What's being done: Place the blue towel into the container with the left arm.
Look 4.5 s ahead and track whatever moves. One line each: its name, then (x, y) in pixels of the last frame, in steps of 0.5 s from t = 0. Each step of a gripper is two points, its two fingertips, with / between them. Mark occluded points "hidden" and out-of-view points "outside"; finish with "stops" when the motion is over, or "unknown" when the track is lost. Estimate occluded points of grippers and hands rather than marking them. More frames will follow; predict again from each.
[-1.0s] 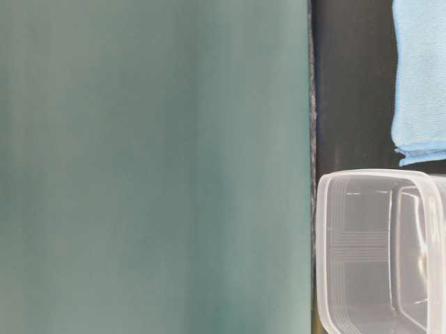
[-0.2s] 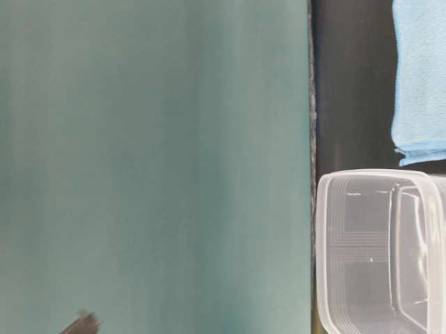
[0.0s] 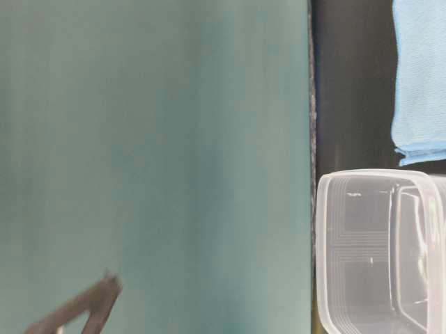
blue folded towel: (427, 78) (427, 78) (427, 77) (428, 76) (428, 74) (377, 55) (228, 187) (277, 249) (341, 259) (405, 269)
black robot gripper: (119, 282)/(109, 273) (225, 161)/(218, 152) (323, 81)/(318, 72) (379, 77)/(376, 71) (434, 73)/(434, 70) (351, 52)/(348, 48) (209, 209)/(207, 204) (256, 277)/(253, 269) (232, 274)/(227, 259) (208, 270)/(200, 249)

